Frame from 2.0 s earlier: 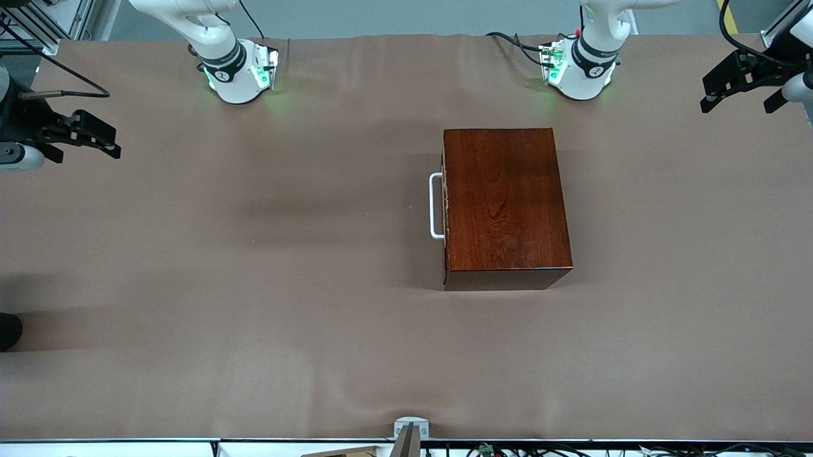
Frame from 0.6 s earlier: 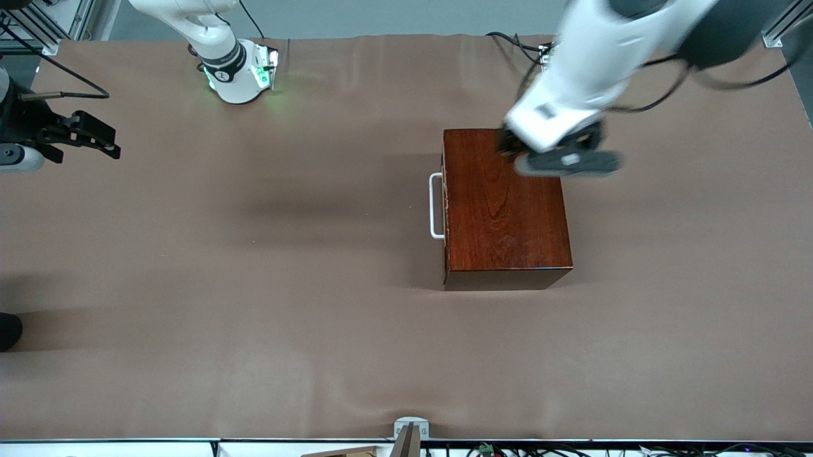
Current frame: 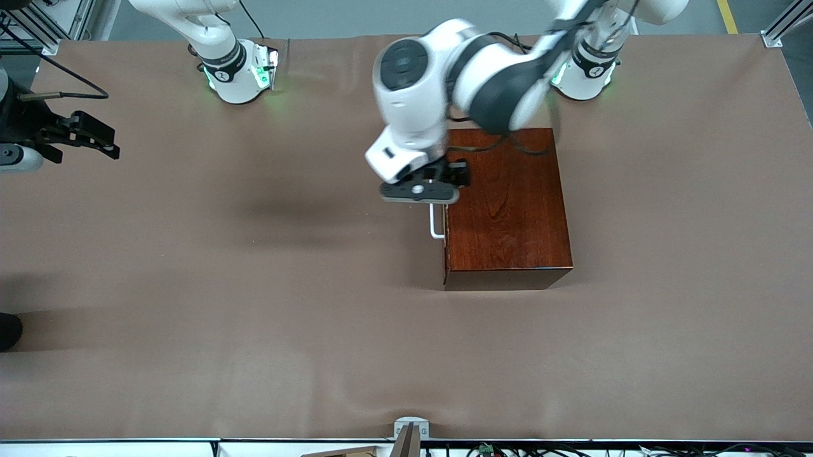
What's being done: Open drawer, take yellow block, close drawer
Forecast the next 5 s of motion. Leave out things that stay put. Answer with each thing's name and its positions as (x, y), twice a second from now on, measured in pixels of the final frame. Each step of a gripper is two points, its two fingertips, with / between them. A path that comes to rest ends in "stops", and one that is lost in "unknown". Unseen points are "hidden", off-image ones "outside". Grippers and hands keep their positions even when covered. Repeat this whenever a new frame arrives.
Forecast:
wooden drawer with white handle: (489, 209) (489, 209) (489, 209) (489, 209) (482, 209) (462, 209) (432, 210) (419, 211) stops
yellow block: hidden hidden hidden hidden hidden (441, 196) (414, 197) (401, 197) stops
robot's left gripper: (410, 189)/(453, 190) (391, 200)/(427, 200) (399, 201)/(433, 200) (402, 205)/(435, 200) (393, 209)/(426, 201) (370, 211)/(404, 201) (339, 212)/(373, 203) (325, 212)/(360, 202) (341, 204)/(378, 191) (436, 192)/(477, 166) (616, 185)/(667, 158)
robot's right gripper: (64, 158)/(117, 154) (62, 158)/(115, 154) (64, 164)/(116, 161) (62, 166)/(114, 163) (60, 167)/(112, 164) (63, 172)/(114, 170) (69, 185)/(117, 187) (108, 187)/(149, 197) (130, 187)/(167, 204) (174, 174)/(208, 199) (260, 161)/(288, 193)

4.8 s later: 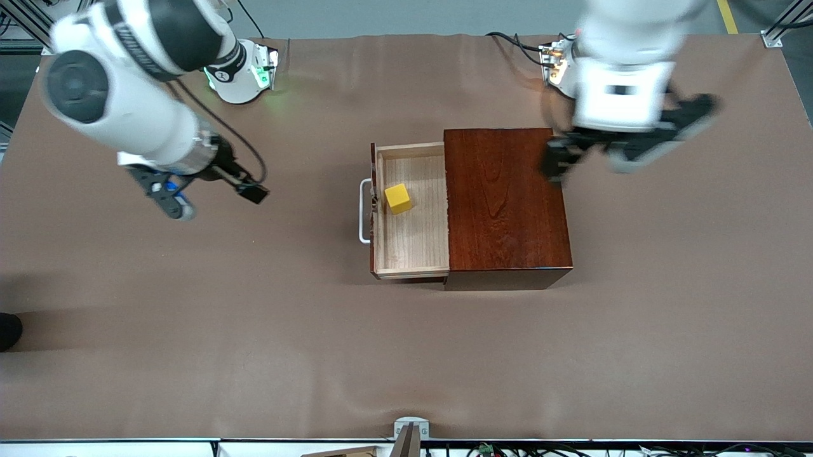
yellow block: (398, 198) (398, 198) (398, 198) (398, 198) (398, 198) (398, 198) (398, 198) (393, 202) (337, 212) (284, 222) (244, 236)
robot's left gripper: (557, 185)/(604, 157) (700, 171)/(761, 150) (768, 147)/outside (753, 121)/outside (749, 120)/(812, 115) (706, 121)/(765, 123) (688, 124)/(746, 127) (686, 125)/(745, 128) (654, 136)/(711, 139) (480, 179)/(528, 179) (349, 193)/(390, 188)
robot's right gripper: (233, 162)/(264, 192) (299, 162)/(323, 196) (365, 162)/(382, 197) (391, 173)/(404, 206) (390, 178)/(404, 211) (390, 173)/(402, 205) (397, 184)/(404, 203) (394, 190)/(402, 210) (338, 200)/(350, 220) (270, 216)/(286, 234) (224, 233)/(243, 245)

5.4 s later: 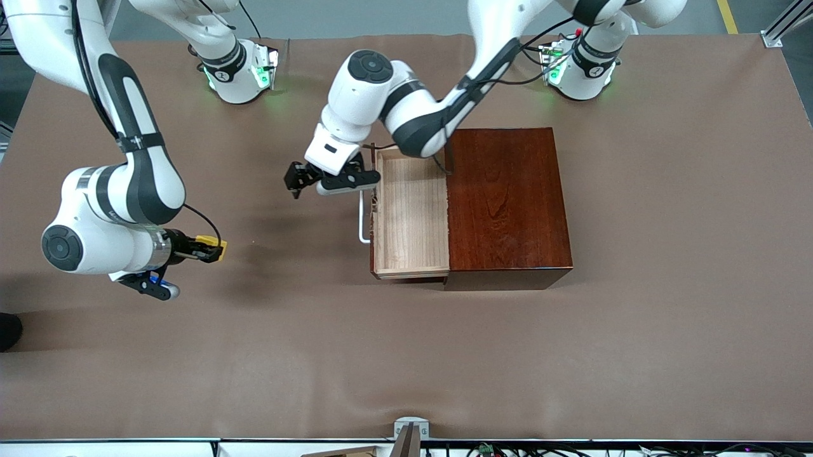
wooden drawer with white handle: (418, 211) (418, 211) (418, 211) (433, 209) (466, 209) (487, 209) stops
robot's left gripper: (294, 196)/(331, 190) (299, 211)/(326, 197) (329, 225)/(350, 202) (350, 225)/(368, 198) (389, 230)/(402, 199) (417, 227)/(425, 194) (415, 226)/(425, 193) (454, 212)/(481, 176) (600, 190)/(644, 162) (681, 160)/(734, 147) (680, 131)/(736, 124)
robot's right gripper: (201, 243)/(220, 250) (190, 249)/(209, 250) (196, 245)/(214, 246) (192, 243)/(218, 244) (186, 240)/(218, 241) (152, 234)/(190, 233) (116, 218)/(161, 214) (75, 168)/(127, 163) (75, 158)/(126, 153) (75, 154)/(126, 151) (66, 155)/(116, 153)

